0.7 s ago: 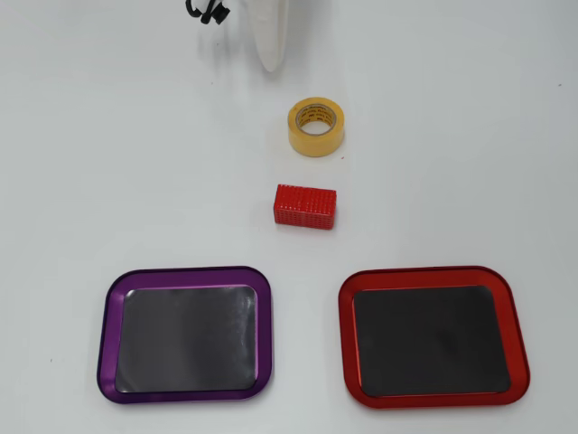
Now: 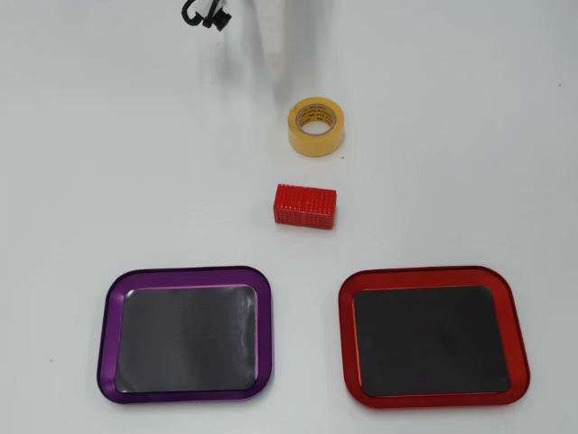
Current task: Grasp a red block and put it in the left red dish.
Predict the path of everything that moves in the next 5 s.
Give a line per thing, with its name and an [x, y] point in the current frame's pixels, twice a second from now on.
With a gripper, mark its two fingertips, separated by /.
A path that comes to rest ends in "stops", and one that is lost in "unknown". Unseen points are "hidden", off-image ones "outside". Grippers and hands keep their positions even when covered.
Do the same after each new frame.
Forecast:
red block: [305, 207] [305, 207] [305, 207] [305, 207] [305, 207] [305, 207] [304, 201] [315, 188] [396, 172] [488, 196] [462, 295]
gripper: [275, 66]/[275, 67] [276, 67]/[273, 84] [331, 141]/[337, 170] [337, 173]/[343, 202] [298, 189]/[300, 219] [295, 196]/[296, 225] [296, 196]/[297, 225] [302, 194]/[302, 201] [385, 148]/[389, 153] [478, 207]/[488, 207] [464, 295]/[473, 299]

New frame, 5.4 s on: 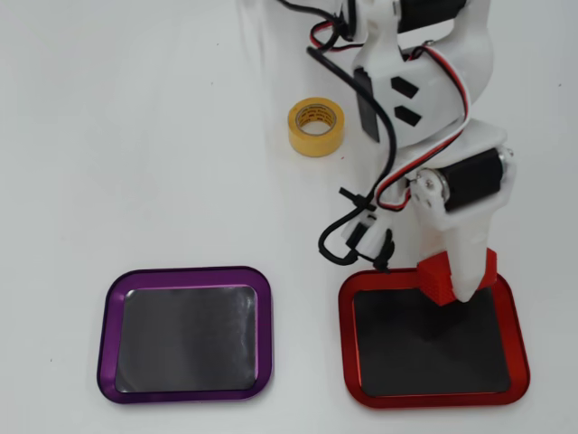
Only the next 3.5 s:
red block: [457, 276] [475, 335] stops
gripper: [445, 275]/[456, 282] [436, 258]/[454, 271] [409, 108]/[427, 122] outside/[378, 2] [301, 23]/[304, 28] [293, 67]/[295, 76] [293, 68]/[293, 72] [293, 66]/[293, 66]

